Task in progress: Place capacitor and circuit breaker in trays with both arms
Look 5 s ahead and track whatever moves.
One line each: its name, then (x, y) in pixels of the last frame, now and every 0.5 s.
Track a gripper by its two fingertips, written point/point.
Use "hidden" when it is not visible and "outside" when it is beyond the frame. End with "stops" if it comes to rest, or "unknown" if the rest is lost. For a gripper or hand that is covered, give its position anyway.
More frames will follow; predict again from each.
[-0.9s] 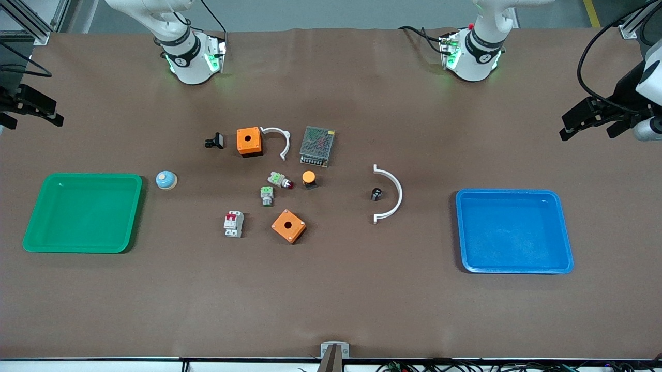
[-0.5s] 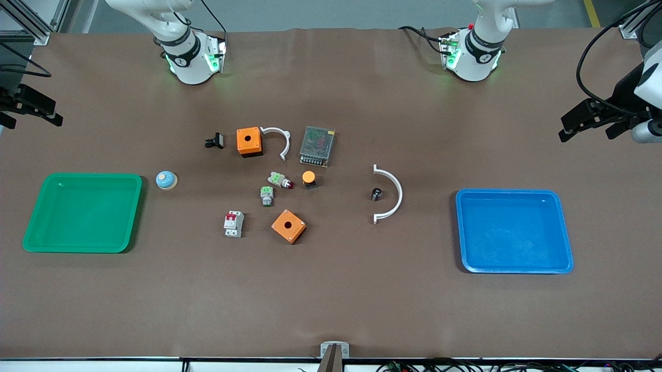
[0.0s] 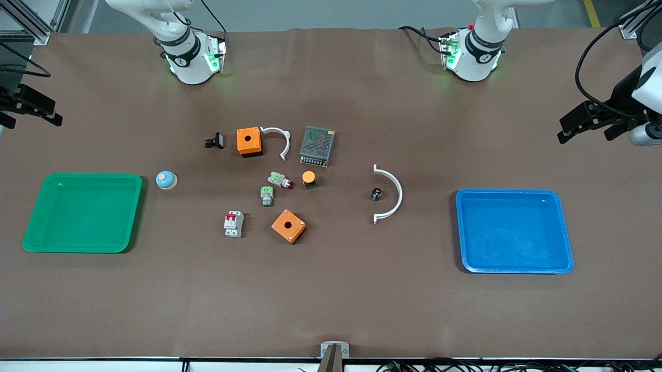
white and red circuit breaker: (234, 223) (234, 223) (234, 223) (234, 223) (234, 223) (234, 223) (234, 225) (232, 226) (175, 224) (116, 214) (88, 206)
small black capacitor: (376, 193) (376, 193) (376, 193) hidden hidden hidden hidden hidden (435, 206) (475, 213) (503, 223)
robot's left gripper: (561, 140)/(604, 138) (492, 160)/(530, 158) (402, 198)/(433, 191) (372, 208)/(399, 200) (363, 200)/(388, 194) (367, 197)/(385, 193) (372, 196)/(381, 194) (374, 197)/(384, 195) (416, 204)/(427, 201) (476, 216)/(487, 214) (511, 225)/(522, 223)
robot's right gripper: (17, 125)/(60, 122) (14, 125)/(58, 122) (44, 160)/(83, 159) (107, 193)/(139, 194) (195, 208)/(224, 211) (217, 219)/(245, 221) (221, 224)/(246, 226) (228, 226)/(239, 227) (185, 226)/(196, 228) (107, 216)/(119, 217) (76, 205)/(88, 205)

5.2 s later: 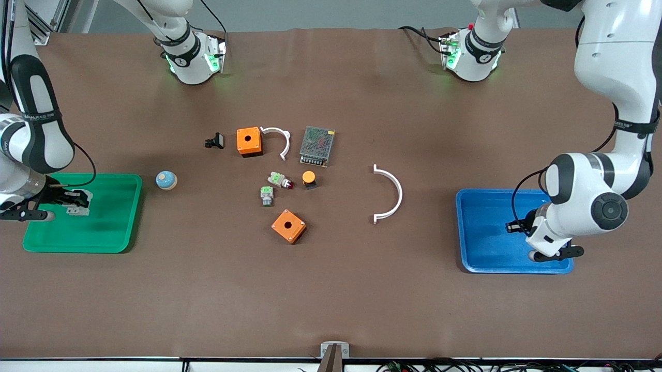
robot's left gripper: (509, 229)/(520, 227) (501, 232)/(511, 231) (498, 234)/(518, 231) (514, 222)/(544, 217) (536, 187)/(572, 181) (553, 153)/(592, 148) (574, 139)/(616, 134) stops
robot's right gripper: (74, 204)/(86, 205) (76, 205)/(88, 205) (82, 206)/(92, 206) (85, 206)/(95, 207) (68, 210)/(91, 211) (58, 211)/(87, 212) (75, 199)/(109, 198) (57, 177)/(93, 176) (48, 176)/(86, 175) (43, 174)/(82, 174) (34, 161)/(73, 161)

